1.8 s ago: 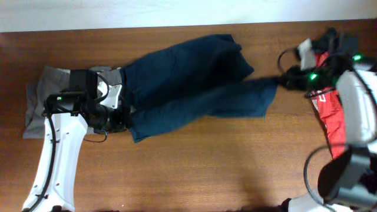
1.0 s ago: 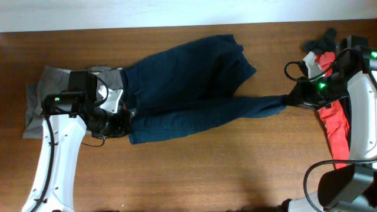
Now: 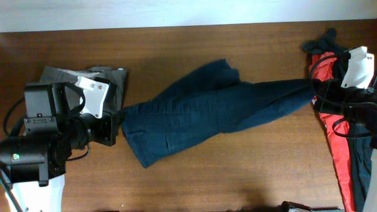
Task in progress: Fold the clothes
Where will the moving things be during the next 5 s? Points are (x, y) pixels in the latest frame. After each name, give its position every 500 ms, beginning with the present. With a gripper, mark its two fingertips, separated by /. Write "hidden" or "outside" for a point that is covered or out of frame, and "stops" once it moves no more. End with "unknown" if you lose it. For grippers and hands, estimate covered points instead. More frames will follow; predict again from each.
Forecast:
navy blue shorts: (209, 111) (200, 117) (189, 120) (186, 123) (186, 122) (186, 122) (186, 122) (186, 122) (206, 122) (204, 122) (202, 122)
robot's left gripper: (122, 114)/(122, 114) (126, 123)/(126, 123) (115, 133)/(115, 133) (97, 133)/(117, 127) (118, 117)/(120, 117) (133, 123)/(136, 123) (132, 119)/(138, 119) (133, 118)/(138, 118) (139, 117)/(145, 117) (148, 129)/(148, 129) (147, 127)/(147, 127)
robot's right gripper: (315, 85)/(315, 85) (282, 71)/(282, 71) (242, 61)/(243, 61) (221, 63)/(232, 62) (235, 81)/(238, 81) (238, 105)/(251, 106) (250, 112)/(265, 116) (256, 115)/(256, 116) (281, 121)/(281, 121) (284, 115)/(285, 115) (292, 126)/(297, 128)

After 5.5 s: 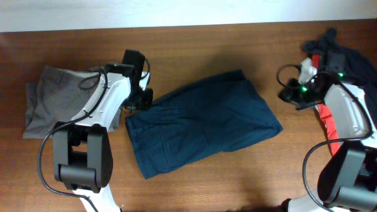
navy blue shorts: (200, 122) (199, 123) (204, 123) (220, 121) (224, 122) (221, 122) (214, 122) (206, 123) (207, 124) (208, 126) (211, 126)
robot's left gripper: (138, 107)/(145, 107) (147, 119)/(154, 118) (152, 137)/(160, 137) (144, 138)/(154, 139) (147, 136)/(161, 137) (151, 132)/(151, 132) (139, 128)/(139, 128) (133, 126)/(133, 126) (122, 114)/(125, 114) (154, 112)/(158, 112) (172, 151)/(175, 152)
robot's right gripper: (278, 94)/(284, 96) (232, 82)/(232, 82) (238, 80)/(238, 81) (265, 88)/(265, 88) (269, 76)/(280, 80) (266, 105)/(273, 108) (260, 126)/(260, 126) (267, 129)/(267, 129) (268, 133)/(271, 134) (255, 107)/(255, 107) (234, 118)/(234, 117)

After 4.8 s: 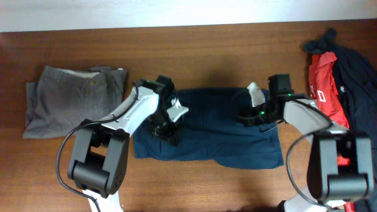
navy blue shorts: (209, 127) (215, 123) (223, 120) (221, 119) (221, 119) (222, 119) (224, 120) (181, 110) (186, 106) (192, 103) (197, 100)
robot's left gripper: (174, 142)/(177, 143) (170, 152)/(172, 154) (167, 152)/(169, 153) (148, 101)/(170, 105) (143, 115)/(165, 115) (154, 117)/(170, 115) (163, 119)/(163, 119) (128, 86)/(129, 86) (168, 77)/(168, 77) (176, 75)/(176, 75) (164, 74)/(164, 74)
robot's right gripper: (237, 118)/(237, 118) (243, 106)/(243, 106) (250, 103)/(251, 103) (244, 93)/(252, 94) (225, 114)/(235, 113) (225, 119)/(235, 118) (227, 119)/(237, 118) (227, 119)/(237, 118) (228, 120)/(238, 119) (237, 125)/(247, 125) (242, 113)/(242, 113)

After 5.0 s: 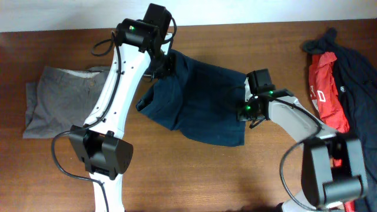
navy blue shorts: (197, 100) (193, 97) (190, 95) (202, 107) (209, 107) (209, 107) (211, 107) (217, 112) (221, 122) (219, 122) (215, 120)
robot's left gripper: (164, 74)/(164, 74) (163, 68)/(163, 68) (174, 64)/(174, 64) (189, 72)/(189, 72) (190, 71)/(190, 71) (190, 71)/(190, 71) (190, 71)/(190, 71) (208, 79)/(208, 79) (228, 94)/(231, 95) (194, 90)/(209, 96) (143, 76)/(164, 80)
robot's right gripper: (242, 113)/(242, 113) (233, 123)/(233, 123) (218, 135)/(218, 135) (226, 118)/(226, 118) (266, 105)/(266, 105) (264, 105)/(264, 105) (262, 106)/(262, 106) (262, 107)/(262, 107) (261, 107)/(261, 107) (258, 107)/(262, 108) (251, 113)/(259, 115)

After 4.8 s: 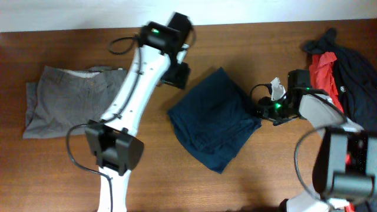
navy blue shorts: (215, 120) (215, 120) (215, 120) (215, 120) (214, 118) (212, 114) (214, 116) (225, 119) (232, 122) stops
robot's left gripper: (157, 78)/(179, 84) (147, 74)/(168, 79) (159, 69)/(177, 79) (168, 77)/(183, 88) (174, 78)/(189, 90) (174, 78)/(189, 90) (174, 79)/(189, 91) (174, 78)/(189, 90) (174, 78)/(189, 91) (174, 79)/(191, 92) (195, 111)/(195, 111)
robot's right gripper: (251, 112)/(259, 115) (248, 118)/(260, 122) (239, 125)/(251, 130) (237, 126)/(248, 131) (235, 116)/(245, 121) (229, 108)/(238, 111) (233, 109)/(233, 109) (252, 110)/(253, 110) (263, 129)/(263, 130) (261, 116)/(270, 120) (252, 115)/(252, 115)

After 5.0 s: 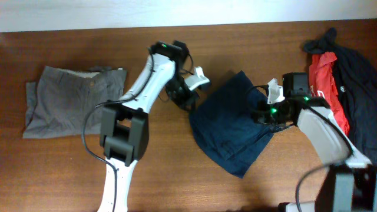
navy blue shorts: (234, 124) (234, 124) (235, 124) (235, 125) (235, 125) (249, 133) (205, 98) (117, 68) (85, 73) (61, 71) (43, 65)
folded grey shorts: (74, 102) (74, 102) (74, 102) (74, 102) (74, 102) (74, 102) (74, 102) (74, 102) (62, 108) (58, 111) (58, 111)
robot's left gripper: (195, 111)/(195, 111) (194, 126)/(194, 126) (187, 133)/(187, 133) (191, 83)/(208, 97) (207, 102)/(221, 113) (228, 116)/(229, 117) (206, 98)/(207, 98) (97, 61)/(97, 61) (44, 75)/(44, 74) (29, 55)/(29, 54) (7, 61)/(8, 60)
robot's right gripper: (252, 115)/(252, 115) (248, 124)/(248, 124) (249, 124)/(249, 124) (250, 122)/(255, 123) (258, 108)/(269, 110) (260, 110)/(271, 113) stops

